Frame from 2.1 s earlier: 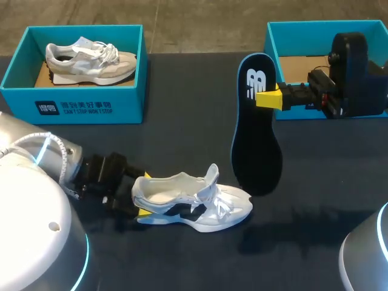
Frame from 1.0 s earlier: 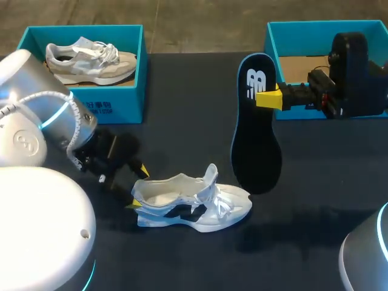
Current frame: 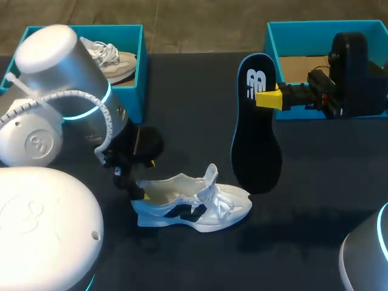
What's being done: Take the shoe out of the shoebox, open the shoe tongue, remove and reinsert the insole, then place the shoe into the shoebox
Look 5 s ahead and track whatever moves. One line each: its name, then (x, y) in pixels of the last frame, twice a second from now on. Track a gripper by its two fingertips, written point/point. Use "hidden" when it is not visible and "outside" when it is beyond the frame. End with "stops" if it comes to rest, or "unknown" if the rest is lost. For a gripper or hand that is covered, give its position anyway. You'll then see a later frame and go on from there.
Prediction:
white sneaker: (192, 203) (192, 203) (192, 203) (192, 202) (192, 201) (190, 200) (181, 197) (170, 196) (162, 196) (161, 211) (166, 236)
robot's left gripper: (150, 168)/(146, 198) (153, 163)/(149, 192) (168, 163)/(166, 192) (179, 168)/(177, 194) (183, 180)/(182, 191) (183, 186)/(183, 187) (177, 181)/(176, 182) (170, 180)/(169, 181) (166, 186)/(164, 186) (167, 190)/(165, 191) (175, 217)/(174, 218)

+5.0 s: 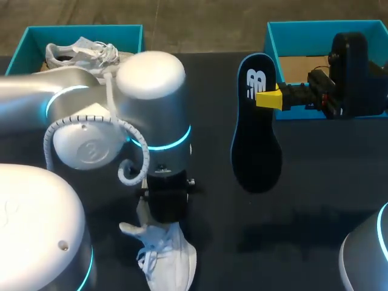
white sneaker: (166, 236) (173, 241) (178, 240) (179, 238) stops
robot's left gripper: (175, 217)/(174, 218) (183, 226)/(181, 226) (189, 224)/(188, 224) (196, 225)/(190, 225) (214, 215)/(182, 220) (211, 190)/(178, 201) (195, 177)/(166, 192) (187, 158)/(164, 177) (178, 149)/(165, 169) (165, 134)/(159, 155) (144, 120)/(149, 143)

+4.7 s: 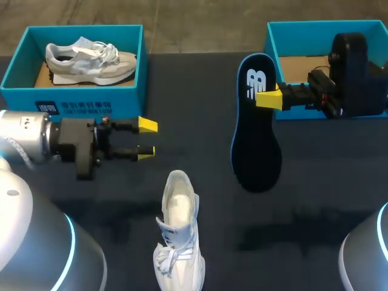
black and blue insole: (256, 126) (256, 126) (253, 124) (235, 108) (220, 94) (217, 94) (212, 111) (205, 117) (202, 119) (198, 121) (197, 121)
robot's left gripper: (156, 128)/(154, 150) (144, 118)/(149, 141) (144, 118)/(150, 141) (144, 118)/(149, 141) (144, 118)/(149, 140) (144, 117)/(149, 140) (144, 117)/(149, 140) (146, 119)/(151, 141) (156, 109)/(164, 129) (176, 104)/(182, 123) (187, 107)/(190, 119)
robot's right gripper: (256, 100)/(256, 99) (256, 100)/(256, 99) (249, 95)/(249, 94) (229, 69)/(229, 69) (209, 62)/(209, 62) (210, 59)/(210, 59) (205, 79)/(206, 79) (201, 81)/(201, 82) (197, 83)/(198, 84) (195, 85)/(195, 86) (194, 86)/(194, 87)

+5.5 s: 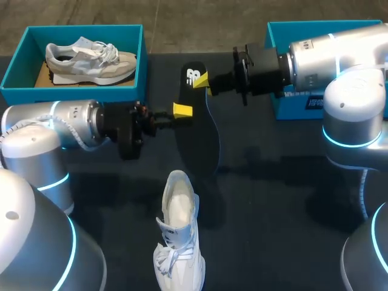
black and blue insole: (197, 121) (197, 121) (195, 122) (188, 124) (172, 128) (165, 132) (158, 125) (159, 124) (160, 122) (150, 113) (140, 102)
robot's left gripper: (192, 112)/(194, 119) (195, 112)/(196, 117) (196, 113)/(197, 114) (189, 116)/(189, 117) (170, 125)/(171, 126) (166, 126)/(166, 127) (155, 112)/(155, 114) (157, 116)/(157, 118) (159, 115)/(159, 118) (150, 111)/(150, 114) (143, 106)/(143, 109)
robot's right gripper: (194, 86)/(194, 87) (194, 86)/(194, 87) (194, 86)/(194, 87) (198, 76)/(204, 98) (213, 81)/(217, 108) stops

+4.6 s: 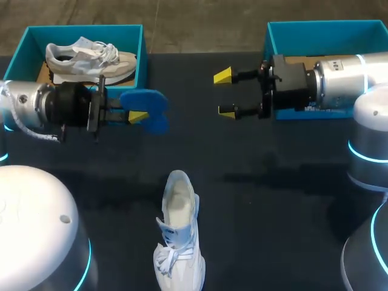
black and blue insole: (147, 110) (140, 101) (137, 98) (136, 100) (142, 106) (151, 118) (160, 125) (166, 130) stops
robot's left gripper: (148, 110)/(148, 112) (142, 106)/(142, 108) (138, 105)/(137, 106) (137, 106)/(136, 107) (143, 110)/(142, 110) (149, 115)/(149, 114) (160, 120)/(160, 119) (166, 121)/(166, 119) stops
robot's right gripper: (214, 82)/(218, 109) (214, 82)/(218, 109) (214, 82)/(218, 109) (214, 82)/(218, 109) (214, 82)/(218, 109) (214, 82)/(218, 109) (214, 82)/(218, 109) (214, 82)/(218, 109) (214, 72)/(225, 95) (193, 60)/(218, 79) (167, 66)/(205, 76)

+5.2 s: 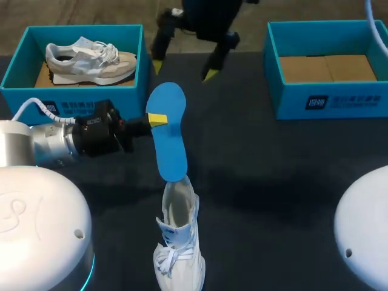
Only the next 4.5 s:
black and blue insole: (168, 130) (168, 130) (168, 130) (168, 130) (168, 130) (168, 130) (168, 130) (168, 130) (168, 130) (164, 124)
robot's right gripper: (157, 73)/(199, 79) (135, 87)/(180, 83) (123, 105)/(167, 95) (133, 99)/(178, 92) (160, 90)/(205, 88) (161, 94)/(203, 102) (166, 90)/(202, 105) (175, 94)/(204, 113) (183, 95)/(203, 118) (191, 93)/(201, 119)

